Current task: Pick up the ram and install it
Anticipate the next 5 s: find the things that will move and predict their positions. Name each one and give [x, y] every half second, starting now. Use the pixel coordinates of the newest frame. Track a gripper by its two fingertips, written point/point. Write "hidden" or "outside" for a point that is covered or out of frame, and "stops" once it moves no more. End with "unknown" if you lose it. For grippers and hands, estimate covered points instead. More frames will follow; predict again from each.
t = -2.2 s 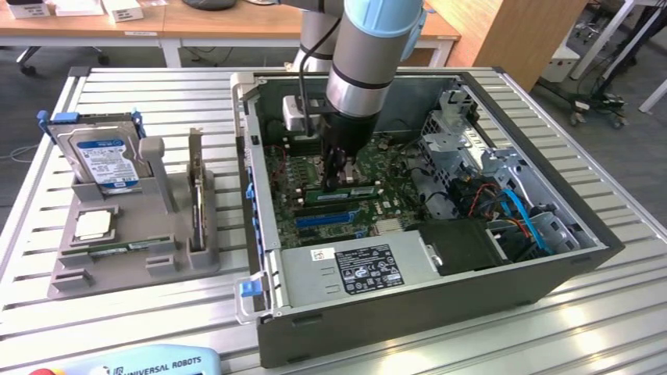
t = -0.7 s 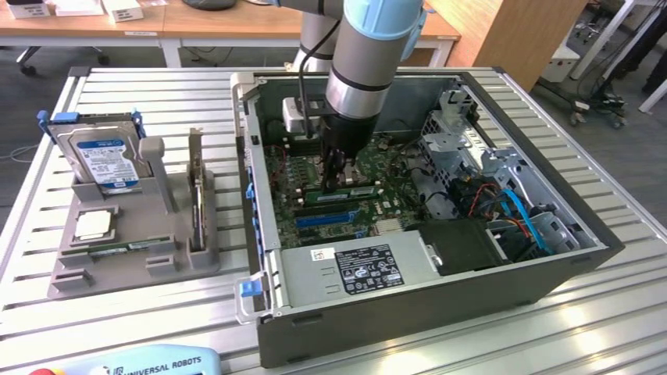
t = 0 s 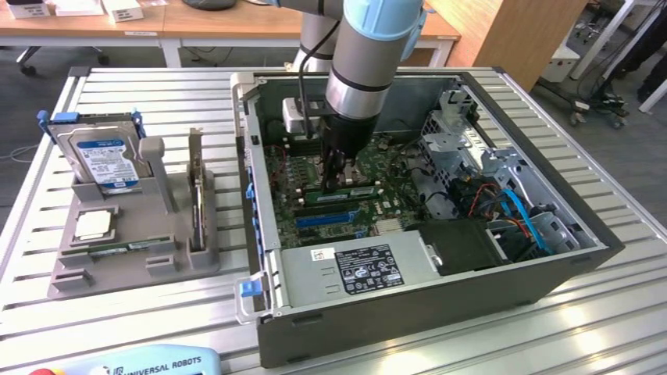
gripper: [327, 192]/[327, 192] [327, 192]/[327, 192] [327, 192]/[327, 192] [327, 192]/[327, 192] [327, 192]/[327, 192] [328, 189]/[328, 189] [329, 183]/[329, 183] [330, 177]/[330, 177] [331, 172]/[331, 172] stops

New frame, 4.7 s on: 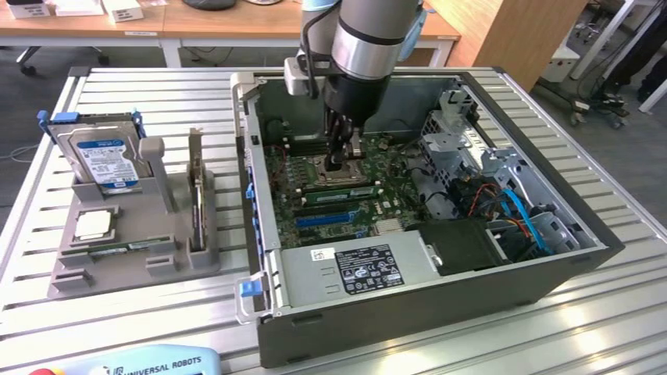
gripper: [332, 168]/[332, 168] [334, 168]/[334, 168] [341, 167]/[341, 167] [350, 166]/[350, 167] [358, 166]/[358, 166] stops

